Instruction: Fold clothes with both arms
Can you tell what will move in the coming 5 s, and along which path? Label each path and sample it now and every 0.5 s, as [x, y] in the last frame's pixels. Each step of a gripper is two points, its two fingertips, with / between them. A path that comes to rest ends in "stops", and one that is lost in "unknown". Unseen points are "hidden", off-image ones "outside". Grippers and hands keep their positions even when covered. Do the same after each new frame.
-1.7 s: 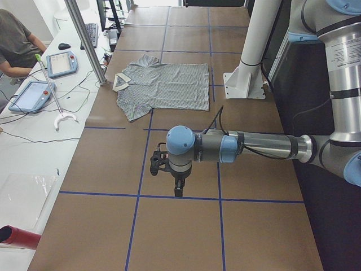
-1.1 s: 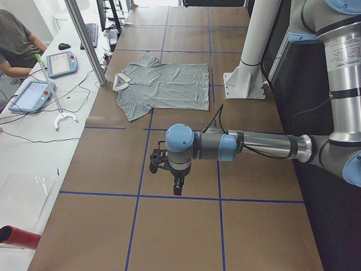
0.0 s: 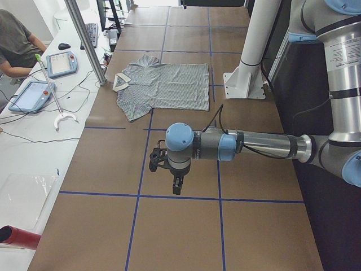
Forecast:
robot's left gripper: [178, 190]/[181, 171] [175, 182]/[180, 163] [173, 176]/[179, 156] [173, 178]/[179, 159] stops
robot's right gripper: [185, 11]/[182, 7] [171, 21]/[170, 18] [154, 42]/[156, 38] [145, 53]/[149, 49] [144, 55]/[148, 52] [144, 57]/[148, 54] [144, 57]/[147, 55] [144, 57]/[147, 55] [145, 57]/[147, 55] [145, 56]/[145, 56] [144, 59]/[144, 59]

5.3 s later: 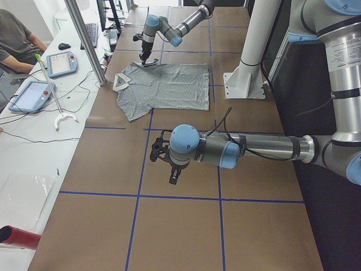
robot's left gripper: [174, 179]/[180, 159] [174, 179]/[180, 160] [174, 179]/[180, 160] [166, 173]/[171, 154] [152, 143]/[153, 126] [143, 119]/[143, 106] [132, 117]/[132, 105] [131, 120]/[131, 111] [131, 123]/[131, 115] stops
robot's right gripper: [144, 65]/[144, 65] [141, 70]/[141, 70] [139, 69]/[139, 69] [135, 70]/[139, 67] [142, 63]/[148, 60] [151, 48]/[157, 47] [158, 42]/[164, 41] stops

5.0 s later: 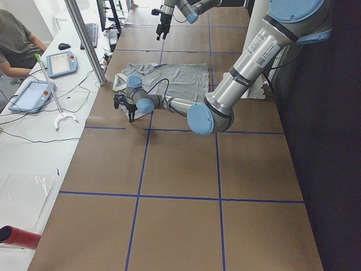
robot's left gripper: [132, 122]/[132, 118] [132, 122]/[132, 119] [131, 113]/[131, 113] [131, 94]/[131, 94] [135, 89]/[135, 89] [137, 90]/[137, 89] [148, 85]/[147, 78] [162, 86]/[161, 77] [163, 87]/[162, 78] stops
robot's right gripper: [159, 42]/[164, 41] [159, 42]/[164, 41] [159, 42]/[164, 41] [159, 42]/[164, 41] [159, 42]/[165, 41] [159, 42]/[165, 41] [173, 55]/[179, 53] [196, 63]/[202, 60] [202, 65]/[207, 62] [203, 66]/[208, 63] [205, 67]/[209, 64]

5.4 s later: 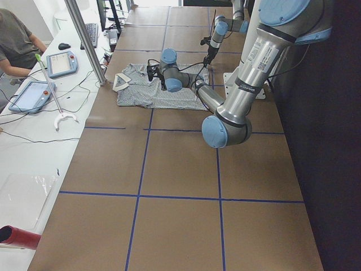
robot's left gripper: [163, 90]/[162, 81] [163, 90]/[162, 81] [163, 90]/[161, 81] [164, 91]/[162, 81] [183, 92]/[180, 83] [201, 106]/[198, 99] [208, 112]/[205, 104] [209, 111]/[206, 105] [209, 113]/[206, 107] [208, 111]/[207, 109] [208, 103]/[208, 103]

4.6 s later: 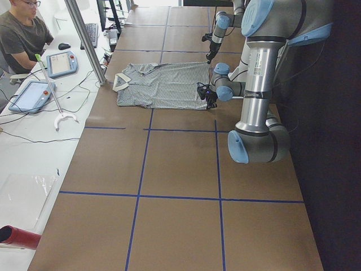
striped polo shirt: [163, 86] [167, 84] [171, 83] [167, 83] [161, 83] [156, 83] [153, 82] stops
robot's left gripper: [208, 110]/[208, 109] [209, 101]/[209, 101] [217, 94]/[217, 94] [211, 87]/[211, 87] [177, 87]/[177, 87] [150, 92]/[150, 92] [140, 97]/[140, 97] [137, 99]/[137, 99] [137, 99]/[137, 99] [138, 104]/[138, 101] [141, 103]/[140, 98]
robot's right gripper: [209, 64]/[209, 64] [212, 64]/[212, 64] [220, 58]/[220, 58] [209, 54]/[209, 54] [184, 54]/[184, 54] [161, 53]/[161, 53] [149, 57]/[149, 57] [146, 57]/[146, 57] [145, 59]/[146, 59] [145, 60]/[147, 59] [163, 60]/[166, 59]

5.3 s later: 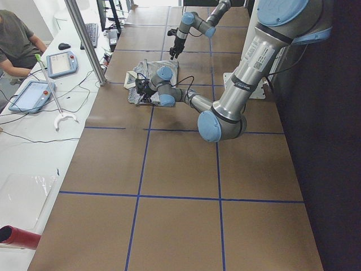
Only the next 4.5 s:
striped polo shirt: [153, 83] [153, 83] [153, 83] [153, 83] [153, 83] [160, 81] [174, 78] [187, 74] [191, 73] [191, 73]
robot's left gripper: [142, 101]/[141, 96] [144, 100]/[143, 95] [145, 101]/[145, 95] [146, 101]/[145, 95] [146, 101]/[145, 95] [147, 94]/[146, 88] [153, 87]/[152, 78] [169, 86]/[166, 75] [193, 94]/[189, 85] [194, 100]/[191, 92]
robot's right gripper: [174, 61]/[178, 59] [177, 62]/[182, 61] [175, 64]/[180, 62] [175, 63]/[178, 63] [176, 62]/[176, 62] [195, 58]/[195, 58] [224, 58]/[224, 58] [222, 58]/[226, 55] [202, 52]/[209, 49] [199, 52]/[205, 49]

